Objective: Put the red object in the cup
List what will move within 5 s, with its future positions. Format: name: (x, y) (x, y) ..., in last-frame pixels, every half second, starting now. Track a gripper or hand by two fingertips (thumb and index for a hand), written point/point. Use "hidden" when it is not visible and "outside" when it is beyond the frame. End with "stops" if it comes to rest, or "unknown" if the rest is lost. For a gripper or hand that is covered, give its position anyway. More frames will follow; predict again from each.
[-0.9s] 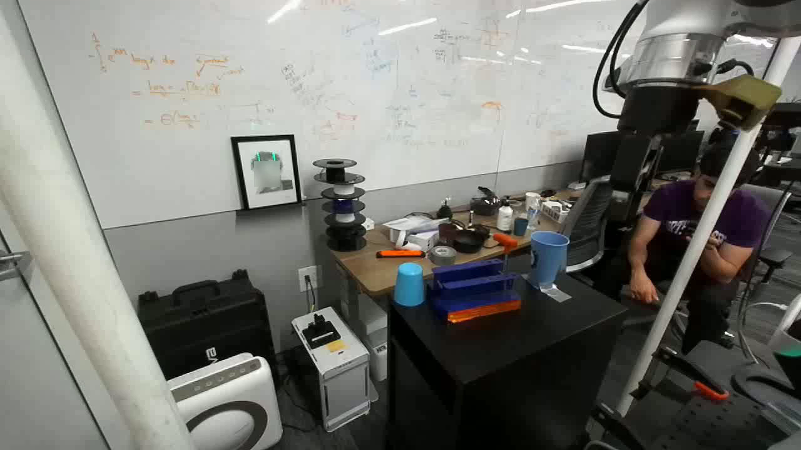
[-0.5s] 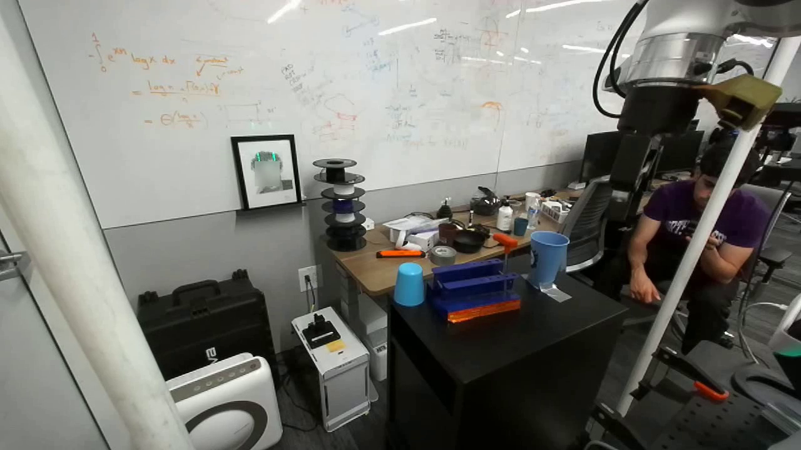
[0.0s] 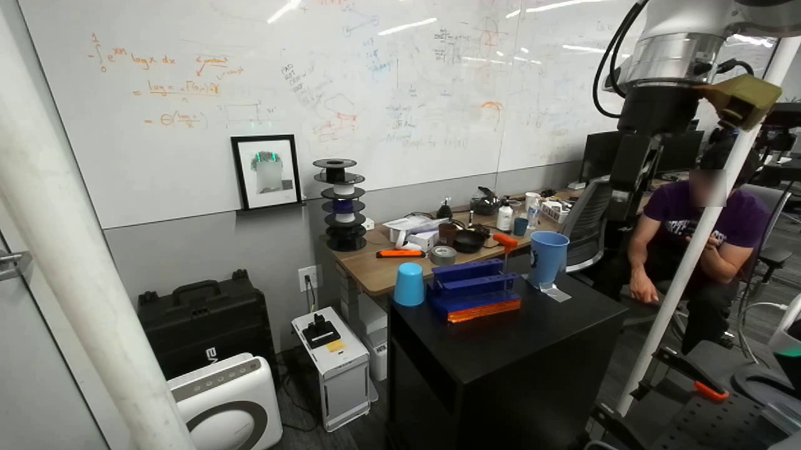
red T-handle hex key: (506, 260) (506, 260) (506, 260) (506, 260) (506, 260) (507, 258) (512, 243) (537, 203) (560, 184) (556, 216) (551, 245)
hand on the left: (657, 297)/(650, 302) (652, 297)/(647, 302) (657, 297)/(649, 302) (655, 297)/(648, 302) (654, 297)/(647, 302) (654, 297)/(647, 302) (654, 297)/(647, 302) (653, 298)/(647, 303) (653, 299)/(647, 304) (654, 299)/(647, 304) (663, 275)/(659, 276)
gripper: (625, 215)/(614, 220) (620, 208)/(602, 213) (582, 202)/(556, 205) (540, 227)/(513, 232) (523, 244)/(500, 249) (511, 252)/(503, 254) (514, 232)/(508, 233) (542, 177)/(536, 178) (569, 166)/(562, 167) (558, 202)/(552, 203) (560, 239)/(551, 240)

